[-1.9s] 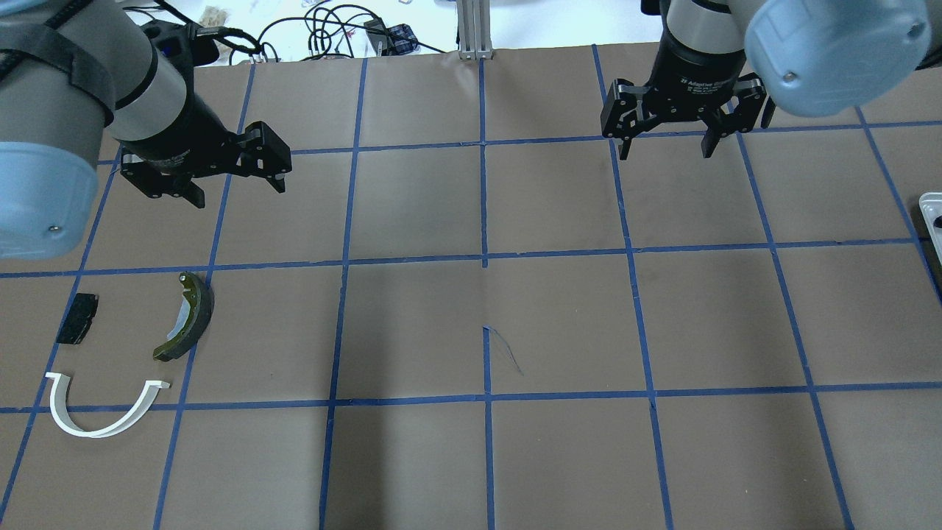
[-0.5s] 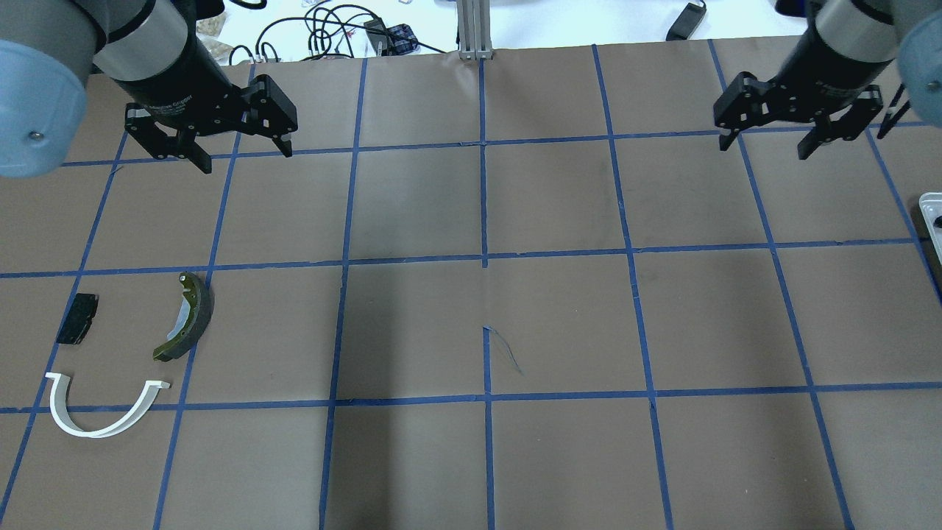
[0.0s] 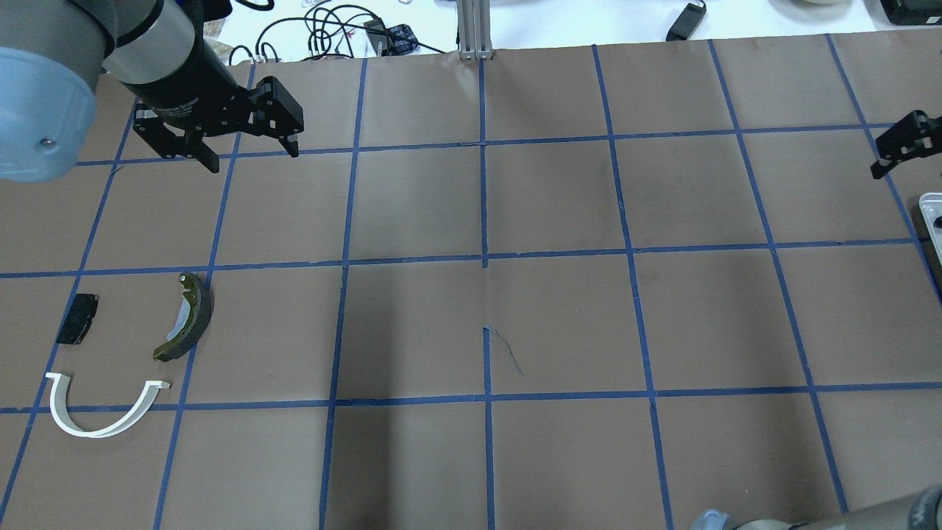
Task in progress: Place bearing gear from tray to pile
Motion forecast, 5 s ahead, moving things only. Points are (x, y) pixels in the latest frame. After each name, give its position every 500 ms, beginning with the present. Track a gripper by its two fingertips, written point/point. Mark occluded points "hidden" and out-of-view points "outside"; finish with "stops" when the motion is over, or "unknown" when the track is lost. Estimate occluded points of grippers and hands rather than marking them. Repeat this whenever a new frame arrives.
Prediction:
robot's right gripper: (900, 178)/outside outside outside outside outside outside outside (941, 199)/outside (778, 180)/(792, 177) (630, 219)/(644, 218) (502, 263)/(516, 263)

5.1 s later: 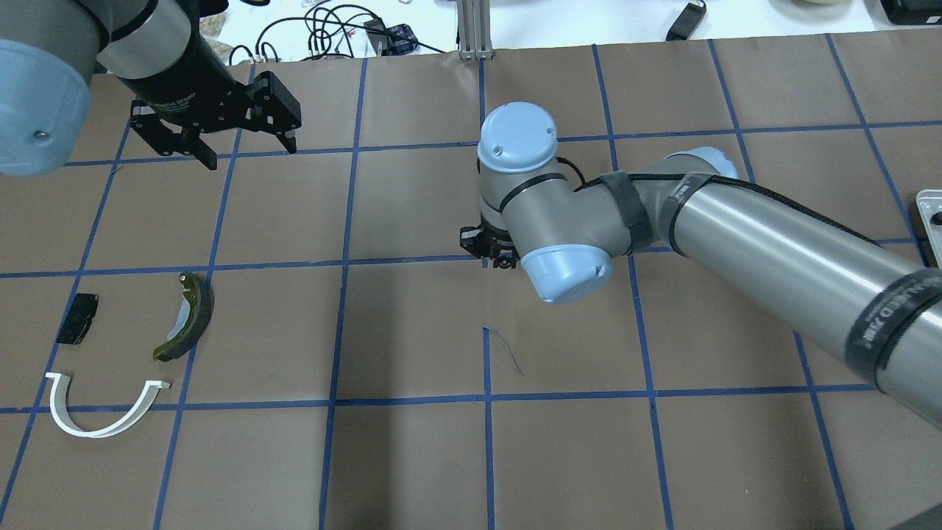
robot's left gripper: (218, 162)/(290, 147) (220, 166)/(292, 151) (282, 199)/(349, 185) (389, 262)/(447, 250) (425, 307)/(479, 296) (441, 311)/(493, 299) (442, 307)/(492, 298) (451, 306)/(482, 300) (459, 293)/(473, 290) (426, 264)/(440, 261) (294, 247)/(309, 246)
robot's right gripper: (481, 276)/(495, 276) (463, 281)/(490, 283) (529, 220)/(584, 227) (681, 171)/(740, 169) (781, 141)/(844, 134) (886, 169)/outside outside outside outside outside outside

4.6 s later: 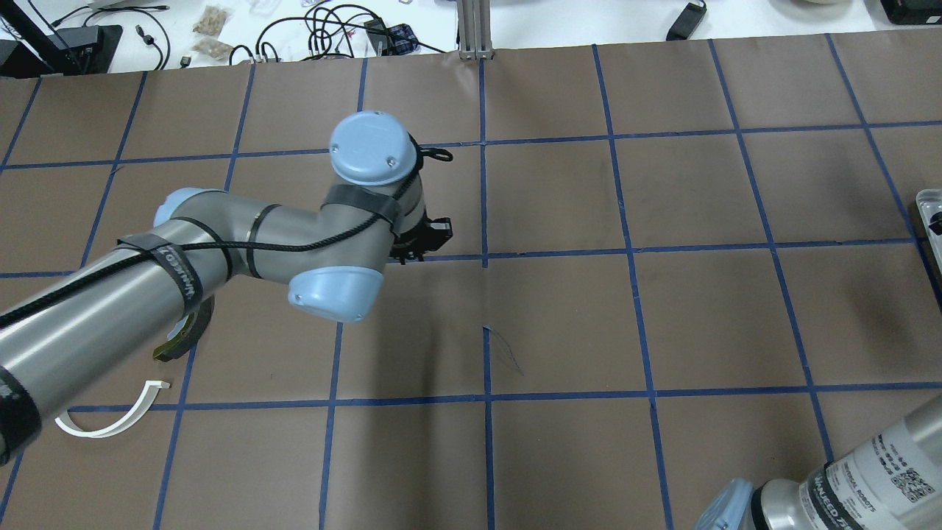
robot's left gripper: (406, 259)/(421, 256) (264, 249)/(279, 249) (132, 283)/(146, 285) (105, 305)/(119, 307) (93, 286)/(131, 291) (103, 233)/(163, 235) (194, 176)/(270, 169) (211, 174)/(289, 171) stops
robot's right gripper: outside outside outside outside (939, 218)/outside outside (893, 177)/(904, 172) (760, 186)/(773, 184) (637, 234)/(651, 233) (519, 265)/(533, 267) (453, 278)/(467, 280)

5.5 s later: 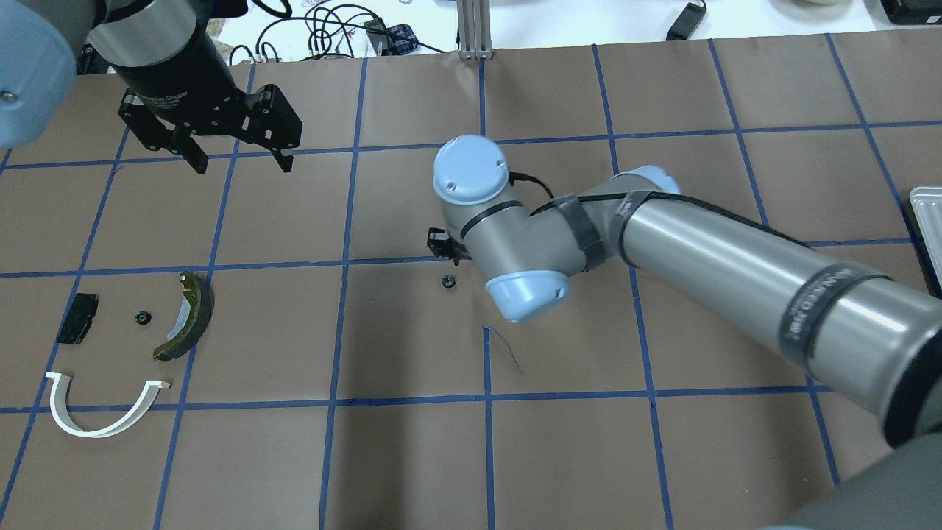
robot's left gripper: (213, 168)/(290, 167) (323, 209)/(385, 206) (405, 282)/(457, 277) (430, 291)/(481, 288) (432, 275)/(483, 272) (431, 278)/(480, 276) (437, 279)/(458, 278) (436, 270)/(449, 269) (350, 255)/(364, 255) (200, 267)/(215, 269) (117, 301)/(129, 304)
robot's right gripper: (480, 250)/(523, 254) (592, 186)/(655, 187) (655, 131)/(733, 128) (660, 143)/(741, 136) (679, 144)/(761, 131) (671, 139)/(752, 128) (662, 142)/(741, 137) (672, 141)/(753, 138) stops

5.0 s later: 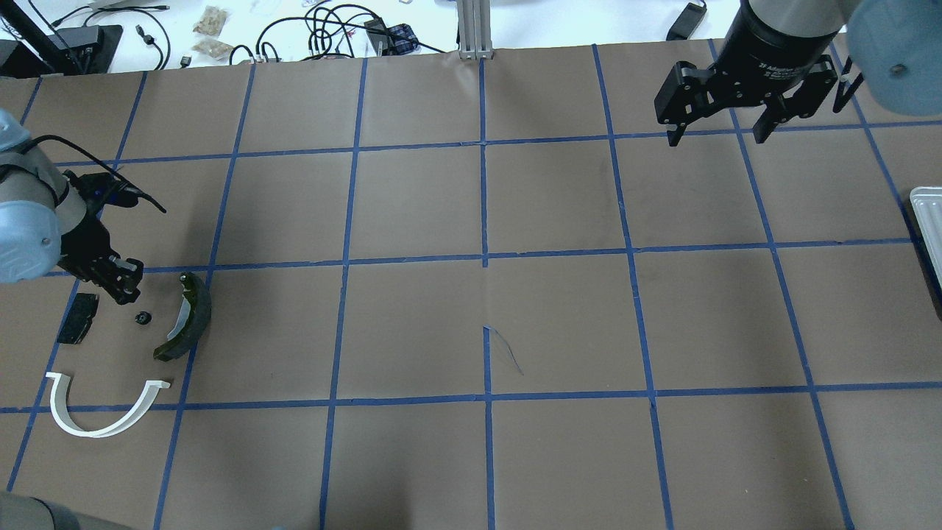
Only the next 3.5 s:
robot's left gripper: (117, 301)/(129, 304) (117, 307)/(130, 310) (107, 304)/(141, 313) (100, 275)/(149, 288) (117, 219)/(182, 221) (181, 174)/(261, 173) (218, 168)/(294, 166) (218, 166)/(294, 163)

